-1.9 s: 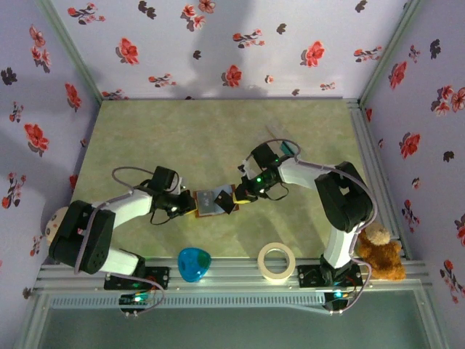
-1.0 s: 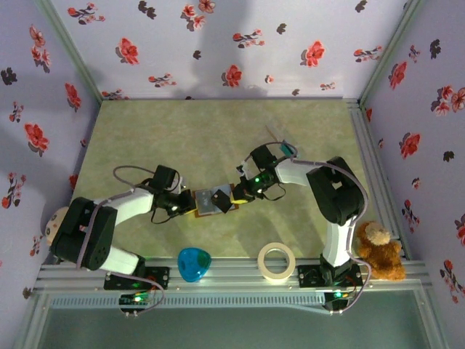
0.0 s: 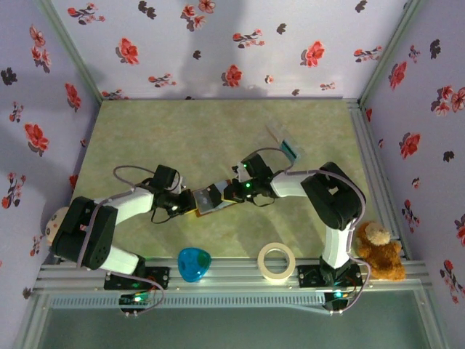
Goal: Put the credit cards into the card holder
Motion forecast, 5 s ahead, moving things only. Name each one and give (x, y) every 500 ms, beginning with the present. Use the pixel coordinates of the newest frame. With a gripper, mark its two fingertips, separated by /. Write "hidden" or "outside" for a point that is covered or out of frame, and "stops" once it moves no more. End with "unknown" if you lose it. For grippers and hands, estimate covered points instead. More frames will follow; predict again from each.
black credit card: (214, 196) (209, 198) (205, 200) stops
robot's right gripper: (223, 198)/(223, 198) (217, 206)/(218, 206) (214, 207)/(214, 207) (212, 208)/(213, 208) (213, 206)/(219, 206) (213, 198)/(217, 198) (212, 201)/(215, 201) (208, 202)/(211, 202) (208, 201)/(214, 201) (227, 194)/(237, 192) (233, 196)/(239, 188)

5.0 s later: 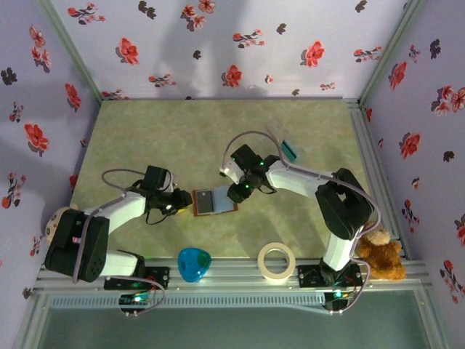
black credit card: (205, 202) (205, 201) (206, 199) (207, 197) (206, 196) (214, 195) (226, 196) (235, 199) (228, 203) (216, 209) (211, 211)
brown leather card holder: (215, 201) (215, 201) (216, 200) (217, 199) (215, 198) (220, 197) (227, 200) (235, 202) (227, 205) (214, 207) (208, 210)
robot's left gripper: (187, 206)/(192, 202) (187, 202)/(193, 199) (194, 202)/(200, 198) (200, 197)/(206, 193) (191, 203)/(199, 199) (206, 196)/(211, 193) (225, 197)/(229, 195) (224, 198)/(226, 198) (214, 200)/(215, 200) (201, 201)/(202, 201) (195, 204)/(196, 204)
robot's right gripper: (233, 196)/(239, 188) (234, 202)/(234, 195) (235, 201)/(235, 199) (233, 201)/(233, 200) (231, 199)/(231, 197) (231, 199)/(231, 197) (231, 205)/(232, 201) (239, 203)/(240, 199) (247, 174)/(263, 169) (229, 202)/(247, 206) (226, 208)/(232, 209)

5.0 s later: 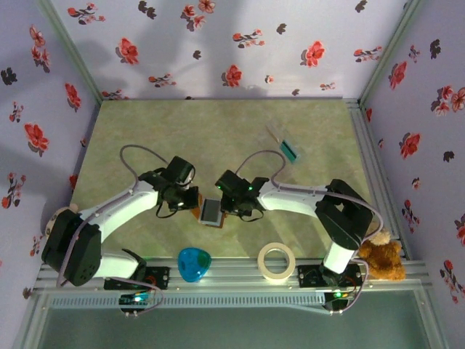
brown leather card holder: (208, 210) (212, 212) (219, 210) stops
robot's left gripper: (195, 204)/(196, 204) (209, 204)/(216, 202) (222, 209)/(224, 208) (221, 209)/(222, 209) (218, 209)/(220, 207) (208, 207)/(209, 206) stops
robot's right gripper: (227, 208)/(232, 209) (230, 207)/(230, 207) (232, 202)/(238, 203) (236, 203)/(236, 203) (236, 204)/(236, 204) (233, 205)/(233, 205) (223, 205)/(223, 205) (220, 207)/(220, 207) stops

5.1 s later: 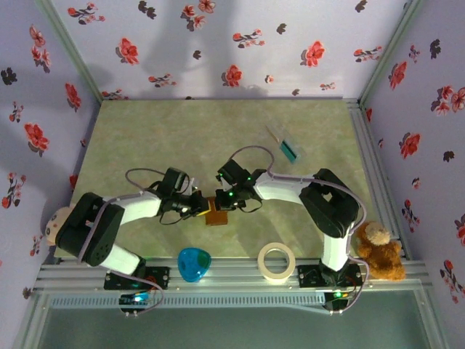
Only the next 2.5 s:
robot's left gripper: (210, 209)/(210, 209) (164, 176)/(183, 168) (123, 178)/(151, 172) (129, 175)/(155, 176) (127, 158)/(152, 157) (128, 159)/(153, 159)
robot's right gripper: (219, 209)/(219, 209) (213, 173)/(237, 171) (293, 159)/(321, 161) (318, 168)/(344, 173) (317, 164)/(342, 170) (316, 160)/(341, 166)

